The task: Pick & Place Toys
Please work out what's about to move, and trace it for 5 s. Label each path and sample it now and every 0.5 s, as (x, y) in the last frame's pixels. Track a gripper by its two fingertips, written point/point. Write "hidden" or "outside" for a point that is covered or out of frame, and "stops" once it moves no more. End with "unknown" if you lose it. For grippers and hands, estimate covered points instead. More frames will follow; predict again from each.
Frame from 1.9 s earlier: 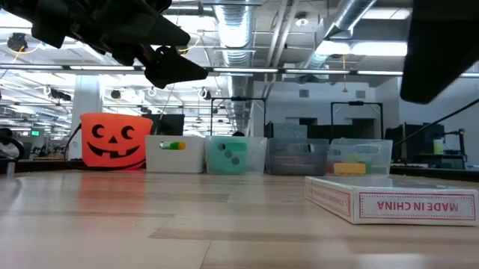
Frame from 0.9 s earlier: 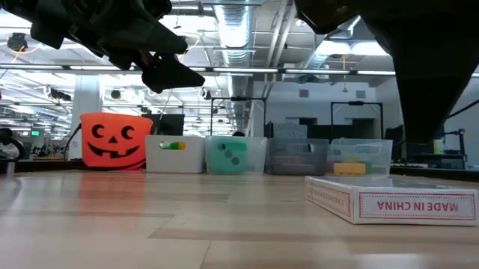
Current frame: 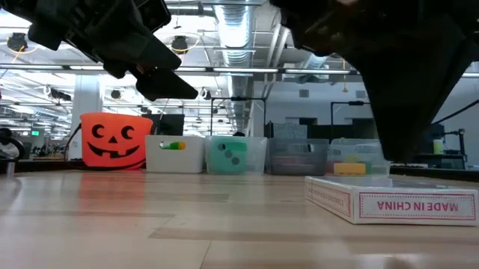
white and red card box: (389, 200) (373, 196) (251, 181) (249, 181) (249, 181) (249, 181) (249, 181) (249, 181) (249, 181) (245, 181) (239, 180)
robot's left gripper: (196, 93)/(180, 64) (194, 97)/(177, 69) (196, 95)/(177, 71) (193, 27)/outside (177, 6)/outside (179, 34)/(168, 5) (178, 37)/(167, 9) (178, 37)/(167, 9) (177, 40)/(165, 14) stops
robot's right gripper: (403, 156)/(403, 156) (387, 182)/(387, 182) (267, 160)/(267, 160) (248, 136)/(248, 136) (282, 62)/(283, 62) (261, 157)/(306, 155) (235, 189)/(289, 184) (256, 196)/(312, 192) (251, 199)/(308, 188) (228, 200)/(283, 188) (219, 204)/(265, 194)

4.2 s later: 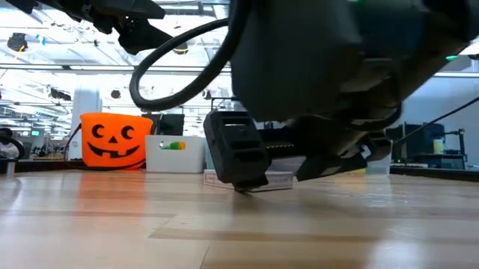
white and red card box: (249, 181) (243, 180) (237, 180) (263, 105) (291, 67) (307, 107) (297, 145) (287, 158) stops
robot's left gripper: (176, 42)/(165, 15) (176, 41)/(165, 15) (176, 43)/(164, 17) (174, 45)/(162, 19) (173, 43)/(161, 17) (172, 44)/(161, 17) (172, 45)/(161, 17) (173, 29)/outside outside (170, 13)/outside (168, 29)/(171, 0)
robot's right gripper: (247, 197)/(303, 187) (219, 202)/(273, 189) (222, 203)/(264, 194) (232, 113)/(270, 113) (278, 68)/(306, 64) (287, 93)/(310, 84) (290, 105)/(312, 93) (286, 88)/(306, 76) outside (408, 26)/(405, 44) (421, 36)/(405, 59)

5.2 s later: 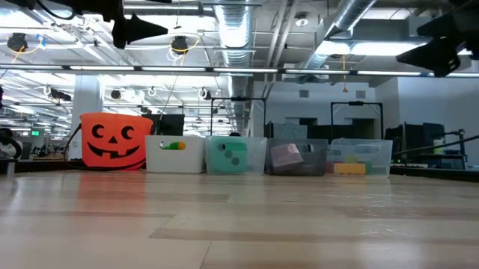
robot's left gripper: (168, 30)/(171, 0) (164, 45)/(167, 19) (145, 96)/(146, 74) (139, 109)/(136, 88) stops
robot's right gripper: (419, 32)/(398, 57) (398, 33)/(376, 60) (381, 54)/(368, 79) (377, 59)/(366, 83) (376, 68)/(367, 90) (377, 74)/(368, 95) stops

